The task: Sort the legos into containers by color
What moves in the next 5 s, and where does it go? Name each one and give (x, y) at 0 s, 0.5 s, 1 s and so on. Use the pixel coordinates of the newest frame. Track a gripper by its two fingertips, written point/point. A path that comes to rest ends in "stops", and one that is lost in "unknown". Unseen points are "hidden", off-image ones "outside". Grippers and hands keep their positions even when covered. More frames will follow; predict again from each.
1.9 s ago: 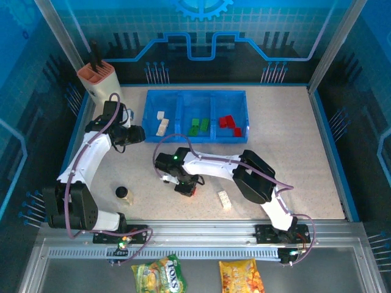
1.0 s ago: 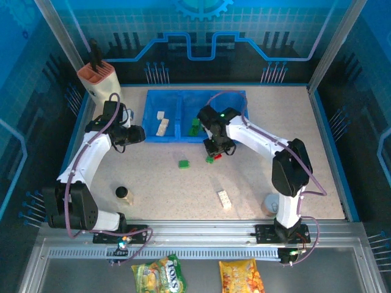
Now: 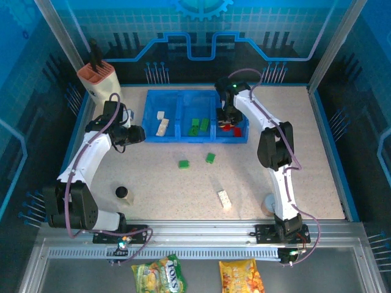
robot's left gripper: (133, 139)/(142, 137) (133, 139)/(142, 137) (133, 139)/(142, 137) (133, 140)/(142, 137) (146, 142)/(157, 140) (164, 151)/(175, 150) (172, 159)/(186, 158) (177, 166)/(190, 165) (179, 167)/(190, 166) (180, 167)/(189, 166) (189, 150)/(198, 150)
robot's right gripper: (223, 126)/(229, 126) (222, 132)/(228, 131) (221, 133)/(229, 132) (221, 131)/(230, 130) (225, 125)/(235, 124) (233, 135)/(243, 134) (239, 136)/(249, 135) (241, 136)/(251, 135) (242, 136)/(252, 136) stops

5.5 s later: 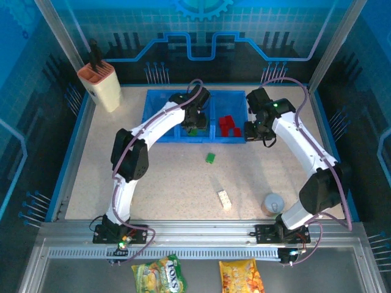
robot's left gripper: (191, 127)/(201, 127) (190, 114)/(198, 114) (190, 111)/(198, 112) (190, 111)/(200, 112) (189, 111)/(199, 111) (189, 117)/(200, 117) (203, 142)/(214, 144) (205, 153)/(216, 156) (205, 157)/(213, 159) (206, 157)/(213, 159) (207, 148)/(214, 150)
robot's right gripper: (249, 138)/(259, 137) (252, 140)/(262, 140) (253, 141)/(263, 140) (254, 141)/(265, 140) (252, 143)/(263, 143) (242, 151)/(253, 150) (242, 157)/(252, 156) (244, 156)/(254, 155) (244, 157)/(255, 156) stops

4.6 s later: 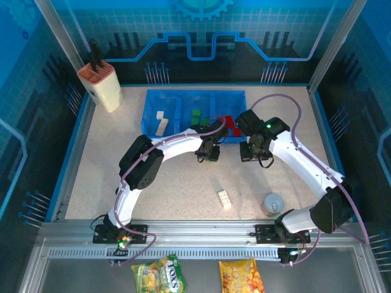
green lego brick: (208, 157) hidden hidden (193, 120) (190, 115) stops
robot's left gripper: (206, 156)/(213, 158) (205, 145)/(212, 146) (196, 128)/(204, 128) (193, 116)/(200, 117) (187, 111)/(194, 111) (187, 108)/(195, 108) (189, 109)/(197, 109) (184, 124)/(193, 124) (156, 137)/(166, 135) (140, 140)/(149, 137) (140, 142)/(150, 139)
robot's right gripper: (246, 157)/(257, 156) (247, 157)/(257, 156) (248, 157)/(258, 156) (249, 157)/(260, 156) (251, 158)/(261, 157) (255, 159)/(266, 158) (254, 159)/(264, 159) (244, 167)/(254, 166) (229, 186)/(239, 183) (219, 195)/(228, 191) (216, 199)/(227, 195)

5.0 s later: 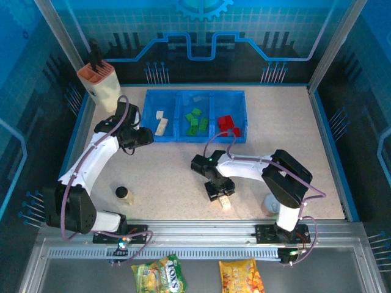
long white lego brick: (224, 200) (220, 198) (206, 184) (182, 159) (168, 139) (159, 128) hidden (170, 131) stops
robot's left gripper: (140, 142)/(150, 139) (139, 142)/(149, 140) (131, 143)/(140, 141) (127, 143)/(137, 140) (126, 141)/(135, 139) (126, 141)/(135, 138) (126, 141)/(136, 138) (126, 144)/(140, 139) (123, 144)/(142, 135) (112, 148)/(132, 141) (122, 142)/(142, 139)
robot's right gripper: (216, 199)/(227, 195) (217, 197)/(222, 194) (204, 184)/(209, 182) (175, 154)/(181, 152) (156, 128)/(162, 127) (162, 123)/(168, 122) (164, 123)/(173, 122) (167, 114)/(181, 111) (217, 116)/(240, 113) (270, 139)/(292, 141) (265, 142)/(286, 144)

